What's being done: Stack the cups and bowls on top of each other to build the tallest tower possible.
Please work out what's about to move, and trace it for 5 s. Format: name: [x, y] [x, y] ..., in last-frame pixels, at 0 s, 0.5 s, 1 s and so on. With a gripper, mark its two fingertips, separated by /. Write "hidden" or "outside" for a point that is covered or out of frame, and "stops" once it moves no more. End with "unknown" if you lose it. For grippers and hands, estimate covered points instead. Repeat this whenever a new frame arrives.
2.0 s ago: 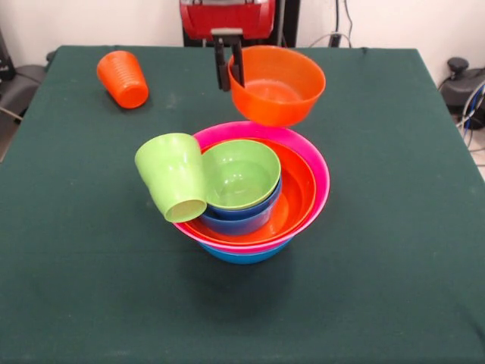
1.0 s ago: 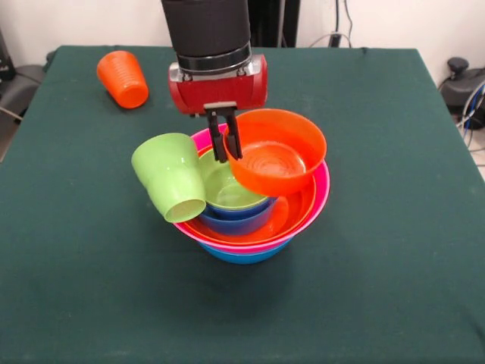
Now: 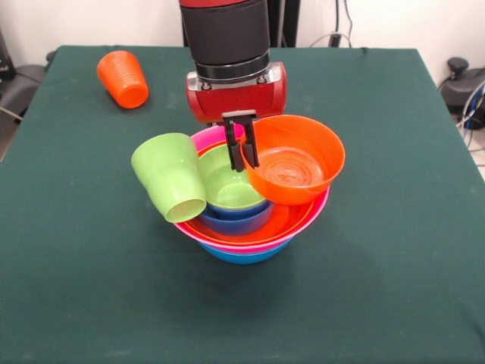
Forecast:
gripper: [249, 167]/[249, 167] [250, 167]/[248, 167] [266, 165]/[232, 169] [267, 165]/[232, 169] [272, 140]/[236, 144] [287, 85]/[246, 89] [280, 20]/[235, 24] outside outside outside outside

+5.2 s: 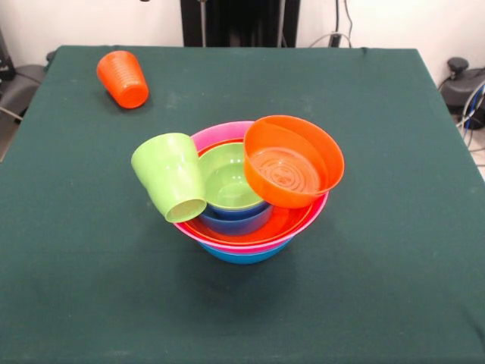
gripper: outside [187, 11]/[143, 12] [200, 50]/[159, 51] [256, 41]/[213, 44] [269, 44]/[218, 46] [216, 89]/[161, 90] [196, 114]/[143, 114] [187, 127]/[136, 127] [170, 181]/[114, 179] [187, 219]/[122, 215] [184, 123]/[120, 124]

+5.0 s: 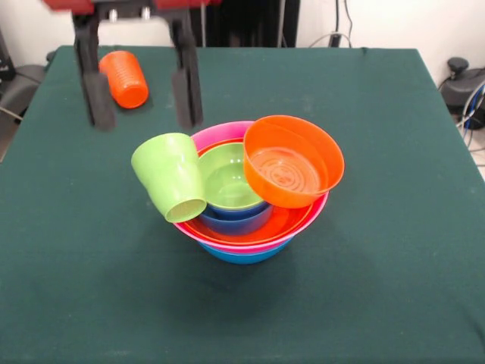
gripper: [183, 127]/[120, 128] [212, 8]/[155, 10] outside [184, 17]/[141, 17] [177, 52]/[139, 51] [180, 82]/[147, 81] [185, 107]/[154, 106] [188, 118]/[158, 117] [178, 115]/[147, 113] [176, 114]/[146, 112] [170, 139]/[139, 136]

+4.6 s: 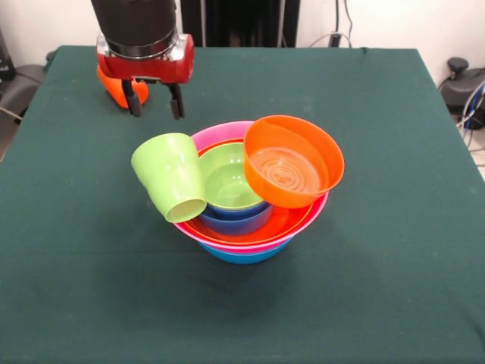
gripper: [176, 117]/[146, 115] [170, 143]/[139, 140] [168, 135]/[137, 131] [150, 103]/[119, 99] [156, 91]/[125, 88] [179, 76]/[150, 75] [198, 16]/[169, 15] outside outside outside outside

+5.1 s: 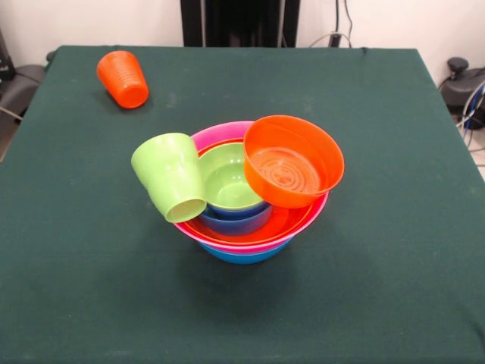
gripper: outside outside outside [193, 5]/[167, 5] [190, 34]/[164, 34] [186, 51]/[160, 52] [182, 54]/[157, 55] [172, 55]/[147, 55] [150, 52]/[125, 52] [139, 53]/[114, 52] [145, 59]/[120, 59]

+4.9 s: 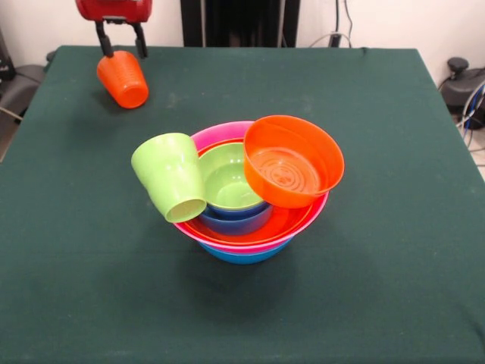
ribbed orange cup: [123, 79] [123, 79] [123, 79] [120, 80] [119, 80] [117, 81] [111, 83] [103, 84] [99, 85] [99, 85] [103, 78]
gripper: [142, 57]/[118, 57] [156, 67]/[132, 67] [161, 74]/[137, 75] [156, 78]/[133, 79] [153, 79]/[130, 80] [152, 80]/[128, 81] [144, 85]/[121, 85] [138, 89]/[114, 90] [141, 92]/[118, 93] [129, 93]/[129, 93] [128, 92]/[128, 92]

